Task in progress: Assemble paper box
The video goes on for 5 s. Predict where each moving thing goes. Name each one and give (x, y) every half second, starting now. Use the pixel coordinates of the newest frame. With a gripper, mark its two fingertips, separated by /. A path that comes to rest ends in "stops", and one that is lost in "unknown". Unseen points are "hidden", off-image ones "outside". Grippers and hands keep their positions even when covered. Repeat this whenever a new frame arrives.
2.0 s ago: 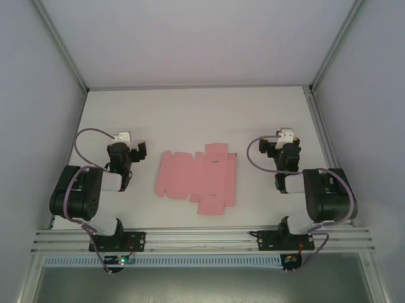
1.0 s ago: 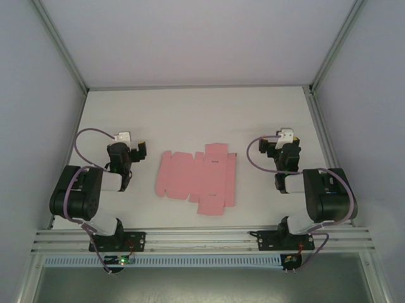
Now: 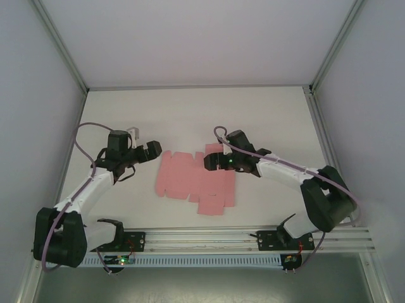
pink paper box: (197, 177) (198, 176) (199, 172) (196, 146) (193, 131) (198, 133) (202, 142) (203, 156) (205, 169) (206, 174) (206, 174)
robot's left gripper: (140, 151)/(159, 145) (160, 169)/(176, 164) (176, 164)/(177, 164) (173, 146)/(173, 146) (165, 135)/(165, 135) (156, 141)/(163, 139) (132, 151)/(152, 143) (138, 153)/(159, 149) (160, 141)/(175, 146) (178, 137)/(185, 142) (180, 143)/(188, 148)
robot's right gripper: (206, 161)/(221, 160) (209, 167)/(224, 167) (208, 164)/(222, 163) (221, 143)/(238, 142) (227, 140)/(233, 138) (229, 134)/(230, 134) (228, 150)/(228, 150) (221, 156)/(221, 156) (217, 152)/(217, 152) stops

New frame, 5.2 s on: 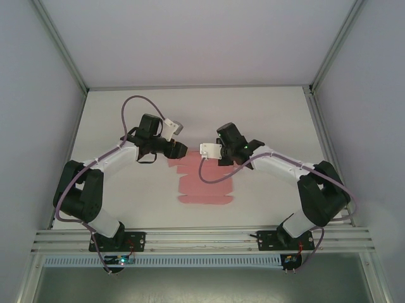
pink paper box: (206, 174) (204, 173) (204, 172) (205, 169) (204, 164) (195, 154) (192, 150) (191, 150) (192, 152) (195, 156) (199, 163)
robot's left gripper: (180, 144)/(188, 149) (173, 147)/(183, 151) (175, 148)/(192, 154) (171, 147)/(191, 151) (133, 144)/(155, 140) (139, 139)/(158, 134) (151, 137)/(167, 134) (165, 138)/(179, 138) (178, 137)/(185, 138) (177, 146)/(187, 145) (148, 159)/(168, 156)
robot's right gripper: (216, 150)/(216, 150) (216, 151)/(216, 150) (216, 151)/(216, 150) (216, 151)/(216, 151) (223, 143)/(223, 143) (223, 141)/(223, 140) (222, 138)/(222, 137) (219, 140)/(220, 139) (216, 139)/(217, 139) (216, 140)/(216, 140) (219, 159)/(219, 158)

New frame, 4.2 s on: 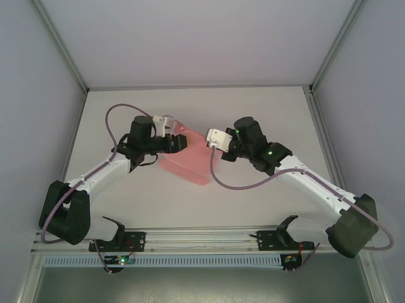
pink paper box: (192, 153) (197, 159) (201, 165) (205, 171) (205, 170) (206, 169) (206, 168) (206, 167) (205, 167) stops
robot's left gripper: (182, 139)/(189, 139) (168, 155)/(181, 153) (142, 159)/(163, 155) (148, 148)/(167, 143) (173, 149)/(183, 149) (184, 148)/(191, 150) (184, 158)/(191, 161) (189, 153)/(195, 156) (193, 145)/(193, 145) (195, 146)/(195, 146) (193, 141)/(194, 142)
robot's right gripper: (214, 141)/(214, 140) (219, 147)/(219, 146) (218, 153)/(218, 153) (218, 147)/(218, 146) (218, 145)/(218, 144) (219, 145)/(219, 145) (218, 148)/(218, 148) (218, 148)/(218, 148) (219, 147)/(219, 146) (217, 149)/(218, 142) (215, 141)/(215, 141)

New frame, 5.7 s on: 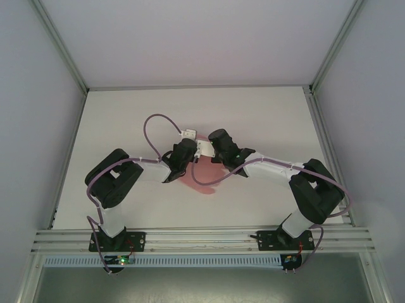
pink paper box: (205, 163) (204, 162) (201, 163) (200, 165) (199, 165) (196, 164) (187, 161) stops
robot's left gripper: (190, 142)/(193, 142) (185, 146)/(195, 148) (184, 144)/(191, 146) (191, 144)/(192, 144) (190, 145)/(191, 145) (183, 143)/(184, 143) (168, 139)/(169, 139) (166, 142)/(167, 142) (167, 143)/(168, 143) (167, 143)/(168, 143) (164, 144)/(165, 144)
robot's right gripper: (215, 142)/(215, 142) (216, 144)/(216, 143) (215, 145)/(215, 144) (214, 146)/(214, 145) (213, 146)/(213, 146) (204, 154)/(213, 130) (227, 125)/(250, 110) (215, 137)/(233, 121) (202, 152)/(215, 132) (206, 146)/(218, 127) (205, 136)/(205, 136)

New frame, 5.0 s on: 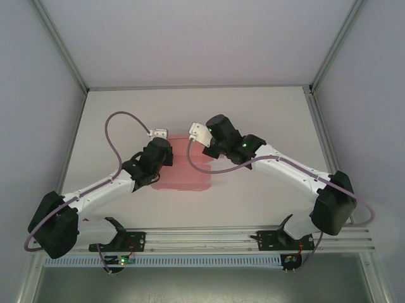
pink paper box: (185, 161) (185, 155) (186, 146) (183, 151) (183, 154) (183, 155) (182, 156) stops
robot's left gripper: (164, 144)/(165, 144) (162, 143)/(163, 143) (161, 139)/(162, 139) (158, 139)/(159, 139) (160, 139)/(161, 139) (164, 140)/(165, 140) (162, 140)/(163, 140) (160, 141)/(161, 141) (164, 142)/(165, 142) stops
robot's right gripper: (205, 136)/(205, 136) (198, 128)/(198, 128) (188, 120)/(191, 120) (216, 134)/(240, 128) (221, 149)/(242, 141) (214, 143)/(234, 135) (197, 142)/(216, 133) (207, 142)/(228, 130) (234, 129)/(249, 122) (215, 142)/(221, 136) (200, 150)/(205, 142)

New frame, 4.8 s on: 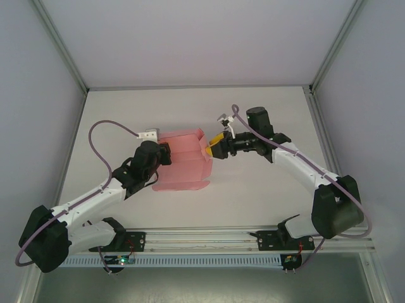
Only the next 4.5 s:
pink paper box: (181, 160) (181, 157) (185, 150) (192, 143) (187, 150) (188, 152) (188, 155) (188, 158) (195, 161) (203, 165)
robot's left gripper: (165, 143)/(166, 143) (163, 142)/(164, 142) (163, 140)/(164, 140) (164, 139)/(165, 139) (160, 145)/(161, 144) (159, 142)/(160, 142) (184, 127)/(184, 128) (210, 148)/(209, 149) (223, 167)/(215, 169) (245, 160)/(226, 174)
robot's right gripper: (206, 150)/(209, 143) (195, 148)/(202, 140) (201, 131)/(201, 131) (205, 120)/(206, 120) (197, 129)/(202, 125) (196, 135)/(214, 117) (235, 136)/(257, 125) (247, 141)/(270, 133) (250, 145)/(272, 139) (251, 145)/(272, 139)

